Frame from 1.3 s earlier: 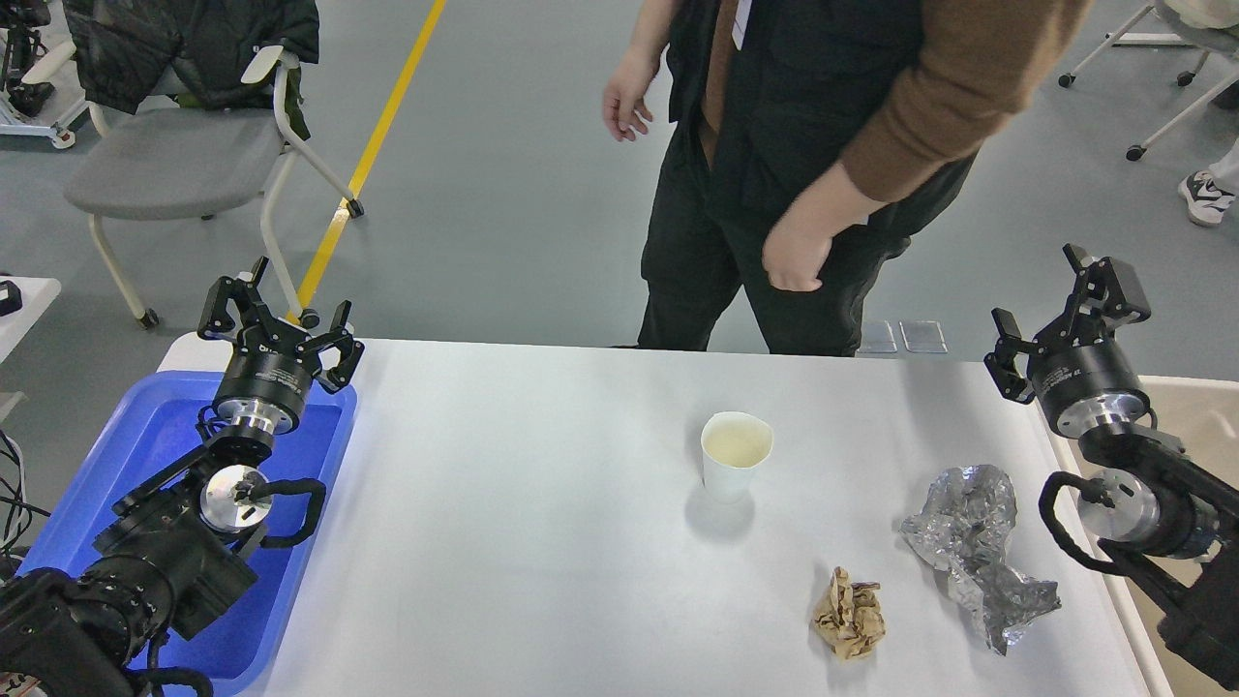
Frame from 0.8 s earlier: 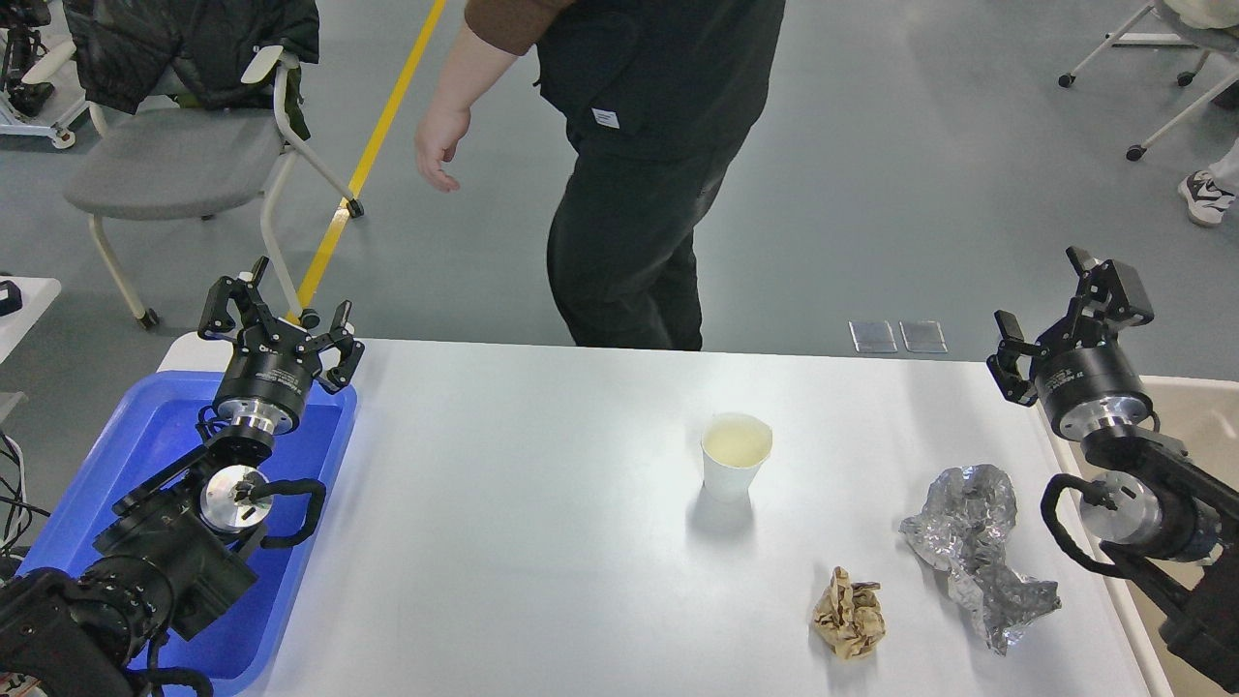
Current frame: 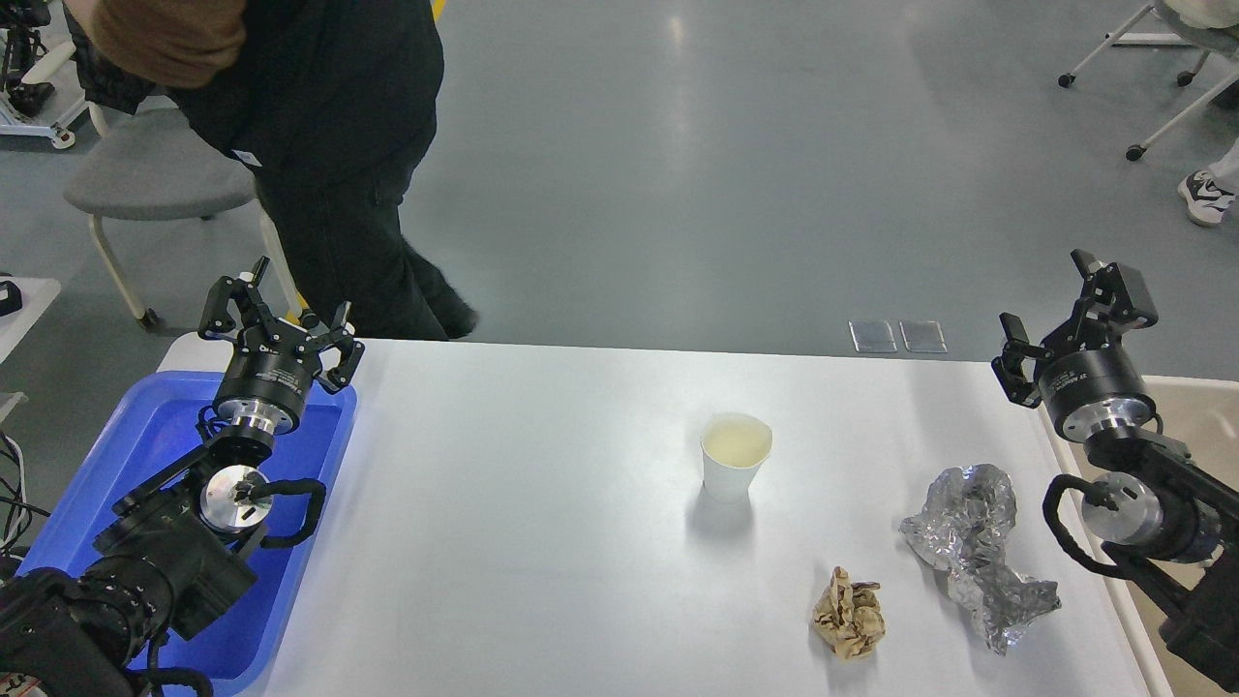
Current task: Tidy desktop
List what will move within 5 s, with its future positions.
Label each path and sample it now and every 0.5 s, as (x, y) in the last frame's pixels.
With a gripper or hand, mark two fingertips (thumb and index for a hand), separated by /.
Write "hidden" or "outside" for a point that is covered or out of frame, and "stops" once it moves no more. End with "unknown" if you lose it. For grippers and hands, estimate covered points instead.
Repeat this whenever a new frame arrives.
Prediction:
white paper cup: (734, 455) (734, 455) (734, 455) (734, 455) (734, 455) (734, 455) (738, 459) (727, 455) (699, 368) (795, 238) (1067, 220)
human hand on the left: outside outside outside (100, 231)/(86, 265) (140, 246)/(145, 266) (141, 232)/(143, 247) (134, 242)/(139, 259) (85, 241)/(96, 255) outside outside outside
human hand on the right: outside outside outside (153, 231)/(178, 241) (164, 237)/(187, 248) (160, 219)/(174, 231) (158, 238)/(173, 248) (158, 255)/(171, 267) (145, 259)/(158, 272) (116, 265)/(130, 277) (104, 290)/(118, 303)
robot's right gripper: (1086, 233)/(1018, 292) (1030, 206)/(978, 271) (791, 261)/(821, 307) (753, 360)/(820, 368) (712, 396)/(781, 392) (727, 431)/(789, 430) (752, 431)/(755, 431) (740, 423)/(740, 423) (694, 337)/(694, 337) (789, 173)/(789, 173) (1095, 137)/(1095, 137)

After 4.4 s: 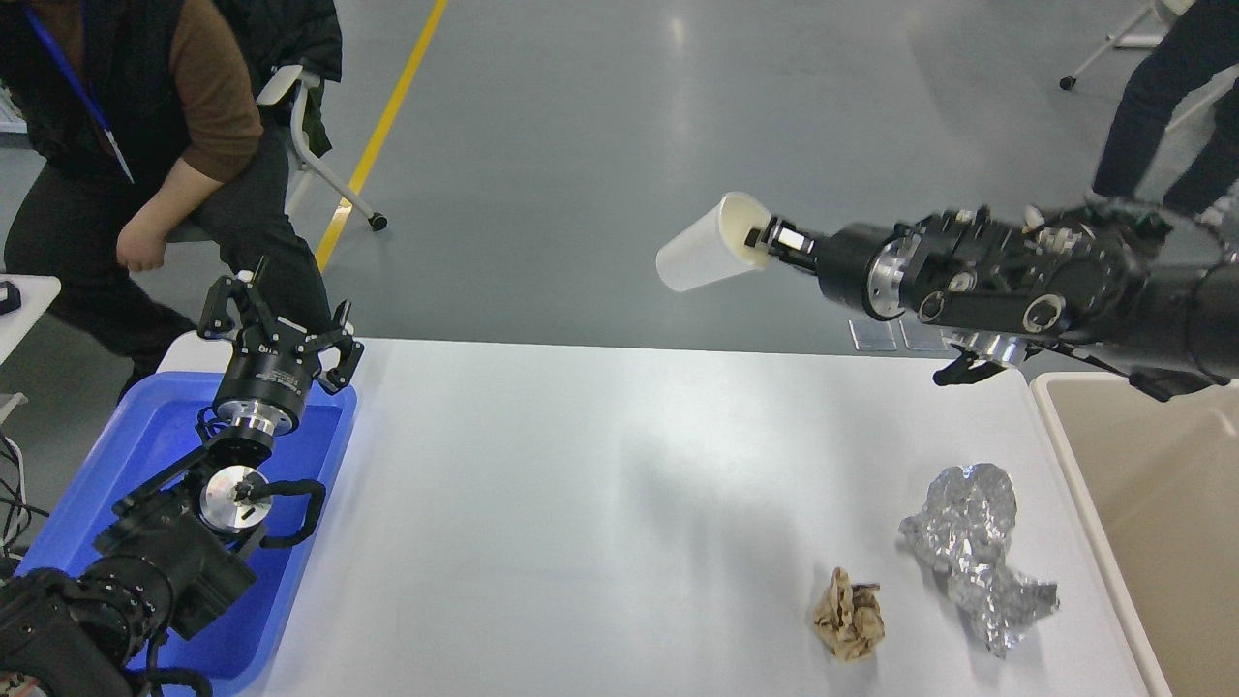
white paper cup: (714, 244) (986, 225) (1193, 211) hidden hidden (1207, 521) (1196, 536) hidden hidden hidden hidden
human hand on the left: outside outside outside outside outside (81, 234)/(81, 250) (164, 249)/(170, 267) (183, 251)/(188, 268) (191, 255)/(195, 271) (200, 259)/(202, 274) (201, 259)/(203, 275)
human hand on the right: (120, 257)/(134, 269) (108, 283)/(121, 296) (109, 302)/(122, 316) (143, 302)/(158, 316) (150, 289)/(164, 302) (148, 262)/(161, 275) (169, 257)/(180, 269) (191, 260)/(200, 274) (198, 263)/(208, 276) stops
robot's right gripper: (739, 214)/(739, 214) (980, 125)/(980, 125) outside outside outside outside outside outside outside outside outside/(1152, 157)

